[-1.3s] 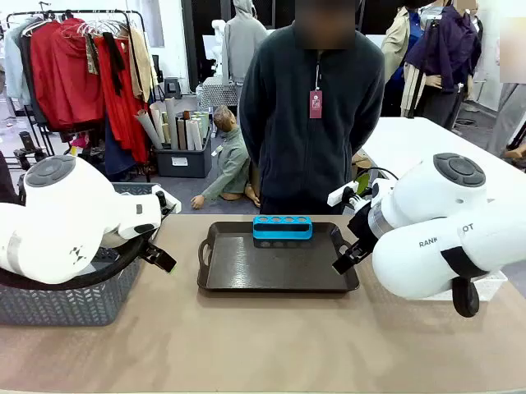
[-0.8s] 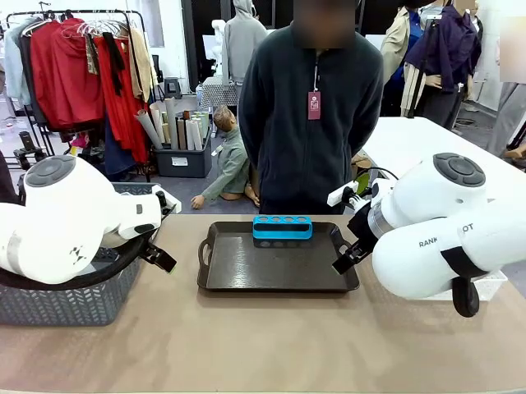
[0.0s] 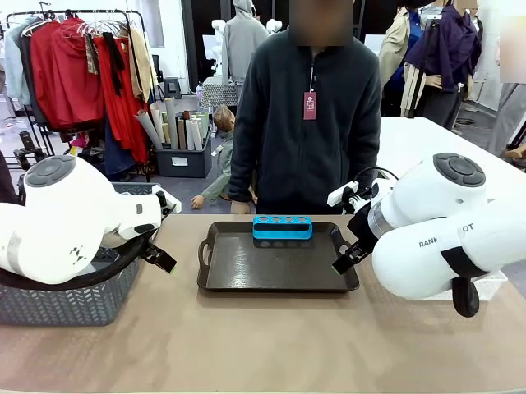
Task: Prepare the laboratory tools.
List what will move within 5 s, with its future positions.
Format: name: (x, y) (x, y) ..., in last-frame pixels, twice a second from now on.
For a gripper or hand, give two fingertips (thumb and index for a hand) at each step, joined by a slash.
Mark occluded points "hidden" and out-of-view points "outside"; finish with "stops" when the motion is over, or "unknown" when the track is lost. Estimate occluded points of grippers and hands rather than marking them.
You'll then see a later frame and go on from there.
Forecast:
hand on the left: (248, 214)/(242, 222) (251, 214)/(245, 221) (254, 214)/(248, 221) (256, 213)/(251, 221) (255, 213)/(250, 221) (255, 214)/(249, 221) (254, 214)/(248, 221) (252, 213)/(246, 221) (247, 214)/(240, 221) (236, 215)/(229, 223) (229, 217)/(222, 226)
hand on the right: outside outside outside outside outside outside outside (344, 218)/(349, 226) (339, 218)/(344, 226) (330, 218)/(335, 226) (325, 217)/(331, 225)
robot's left gripper: (171, 271)/(145, 254) (171, 271)/(145, 254) (181, 272)/(155, 254) (184, 256)/(161, 238) (183, 253)/(160, 234) (183, 253)/(161, 235) (195, 244)/(175, 227) (195, 195)/(179, 176) (180, 164)/(165, 145) (175, 139)/(159, 121) (180, 130)/(163, 114)
robot's right gripper: (353, 244)/(328, 262) (353, 244)/(328, 262) (361, 242)/(336, 262) (369, 239)/(343, 262) (371, 240)/(344, 263) (368, 241)/(341, 263) (339, 229)/(313, 246) (353, 173)/(329, 186) (373, 143)/(352, 152) (383, 121)/(365, 128) (383, 104)/(364, 112)

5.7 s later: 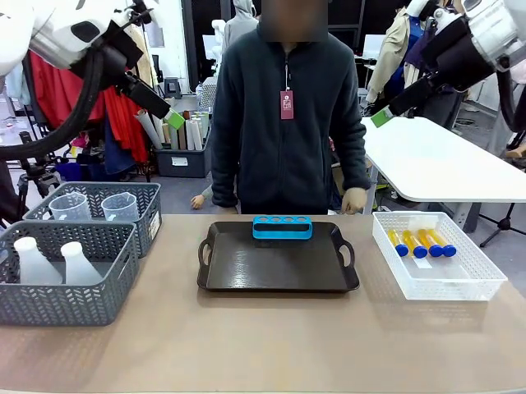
blue-capped test tube with yellow liquid: (414, 244) (414, 244) (415, 243) (411, 226) (376, 167) (312, 86) (297, 49) (288, 19) (290, 8) (291, 16) (296, 97)
hand on the right: (343, 210)/(350, 213) (396, 221)/(410, 220) (411, 243)/(428, 248) (406, 224)/(423, 229) (374, 153)/(387, 158) (316, 83)/(317, 70) (303, 39)/(300, 24) (292, 16)/(294, 4) outside (299, 5)/(299, 0) (298, 87)/(296, 73)
robot's left gripper: (180, 125)/(162, 108) (180, 125)/(162, 108) (180, 125)/(162, 108) (180, 125)/(162, 108) (151, 148)/(131, 129) (94, 169)/(64, 152) (70, 174)/(34, 161) (73, 178)/(37, 163) (52, 209)/(13, 199) (44, 234)/(3, 228) (47, 245)/(9, 242)

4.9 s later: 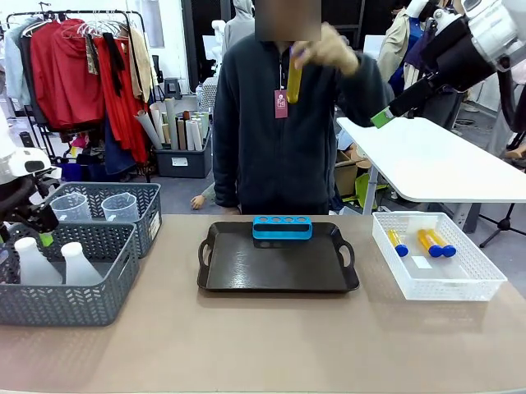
blue-capped test tube with yellow liquid: (294, 76) (302, 181) (302, 218) stops
blue-capped test tube with yellow liquid: (398, 243) (398, 243) (398, 243) (398, 243) (398, 243) (399, 239) (386, 210) (321, 134) (287, 65) (281, 19) (283, 8)
translucent white conical flask: (36, 268) (36, 268) (36, 268) (32, 268) (30, 249) (46, 194) (64, 149) (67, 140) (97, 146) (158, 160) (204, 176)
hand on the right: (296, 65)/(293, 49) (307, 176)/(305, 167) (299, 204)/(303, 211) (321, 192)/(331, 202) (379, 223)/(396, 228) (394, 237)/(412, 239) (379, 209)/(394, 206) (312, 126)/(327, 117) (291, 55)/(293, 41) (290, 10)/(290, 5) (293, 1)/(293, 0)
robot's left gripper: (46, 244)/(8, 240) (47, 249)/(9, 245) (43, 250)/(16, 248) (36, 252)/(20, 251) (32, 237)/(15, 235) (43, 176)/(25, 173) (70, 122)/(53, 115) (72, 116)/(56, 109) (93, 124)/(78, 116) (168, 141)/(157, 134) (215, 161)/(205, 153)

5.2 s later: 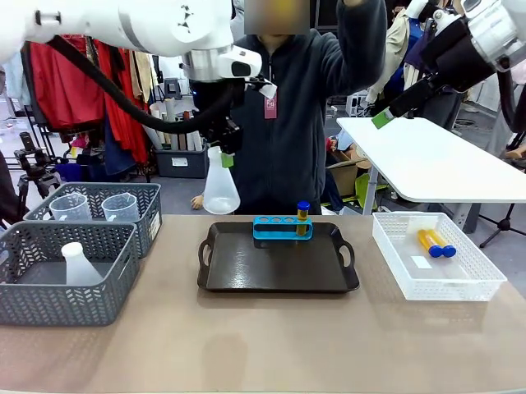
blue-capped test tube with yellow liquid: (284, 7) (288, 14) (291, 78) (289, 152) (289, 204) (289, 218) stops
blue-capped test tube with orange liquid: (429, 243) (429, 243) (429, 243) (429, 243) (429, 243) (429, 243) (429, 243) (429, 243) (422, 242) (413, 207) (355, 126)
translucent white conical flask: (220, 183) (226, 185) (244, 196) (247, 197) (248, 198) (248, 197) (251, 199) (278, 212) (298, 231) (298, 238) (298, 243)
hand on the right: (294, 0)/(294, 0) (298, 3)/(297, 0) (289, 64)/(288, 50) (288, 144)/(287, 134) (286, 195)/(289, 191) (292, 198)/(306, 205) (344, 186)/(362, 202) (404, 221)/(422, 225) (416, 243)/(434, 244) (410, 203)/(427, 203) (358, 125)/(362, 109)
robot's left gripper: (228, 166)/(219, 159) (235, 169)/(226, 162) (251, 180)/(242, 173) (265, 195)/(257, 188) (252, 177)/(244, 171) (254, 181)/(246, 174) (260, 183)/(253, 177) (286, 198)/(281, 191) (306, 219)/(302, 211) (306, 227)/(303, 219) (307, 233)/(304, 225)

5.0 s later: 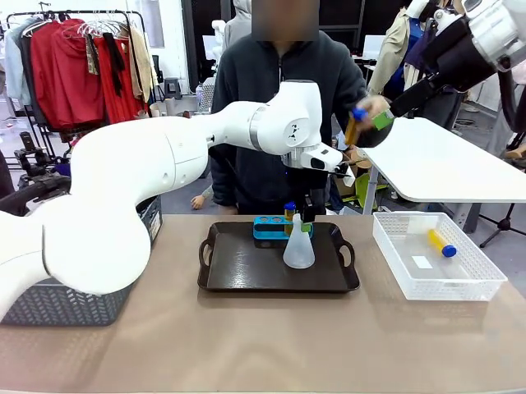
blue-capped test tube with orange liquid: (355, 126) (303, 63) (290, 35) (283, 2) hidden (278, 5) (284, 18) (279, 108) (275, 197) (276, 218) (276, 218)
hand on the right: (358, 125)/(362, 109) (305, 62)/(309, 48) (296, 30)/(296, 16) (289, 0)/(291, 0) (289, 0)/(291, 0) (289, 0)/(291, 0) (292, 9)/(293, 0) (284, 100)/(283, 93) (276, 191)/(272, 185) (275, 206)/(280, 214) (301, 181)/(321, 191)
robot's left gripper: (307, 233)/(304, 225) (307, 233)/(302, 220) (312, 219)/(304, 201) (311, 193)/(300, 176) (288, 159)/(272, 140) (238, 150)/(217, 129) (208, 137)/(182, 117) (209, 138)/(183, 119) (178, 147)/(148, 136) (161, 165)/(128, 161) (138, 193)/(104, 191)

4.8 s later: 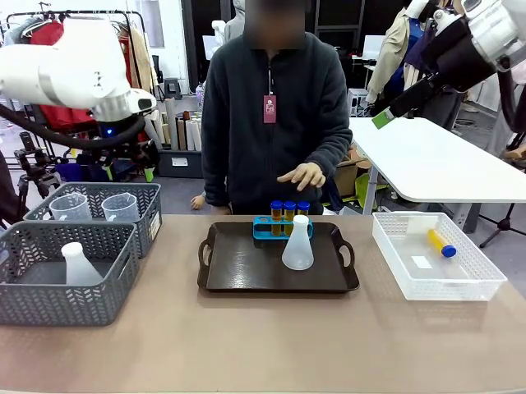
blue-capped test tube with yellow liquid: (441, 243) (441, 243) (441, 243) (435, 241) (389, 192) (318, 121) (277, 56) (272, 16) (273, 7) stops
clear plastic measuring cup: (121, 213) (121, 213) (121, 213) (121, 213) (121, 213) (120, 214) (120, 214) (118, 203) (130, 159) (145, 134) (148, 133)
hand on the right: (279, 179)/(298, 189) (334, 183)/(354, 194) (405, 223)/(429, 229) (427, 238)/(445, 243) (385, 183)/(402, 187) (315, 111)/(322, 102) (276, 48)/(273, 29) (279, 4)/(278, 0) outside outside outside
robot's left gripper: (148, 182)/(114, 180) (130, 199)/(95, 198) (130, 200)/(96, 199) (128, 212)/(94, 211) (123, 218)/(91, 217) (124, 222)/(99, 221) (117, 222)/(107, 222) (112, 209)/(107, 209) (113, 162)/(108, 161) (131, 134)/(126, 133) (133, 133)/(128, 132)

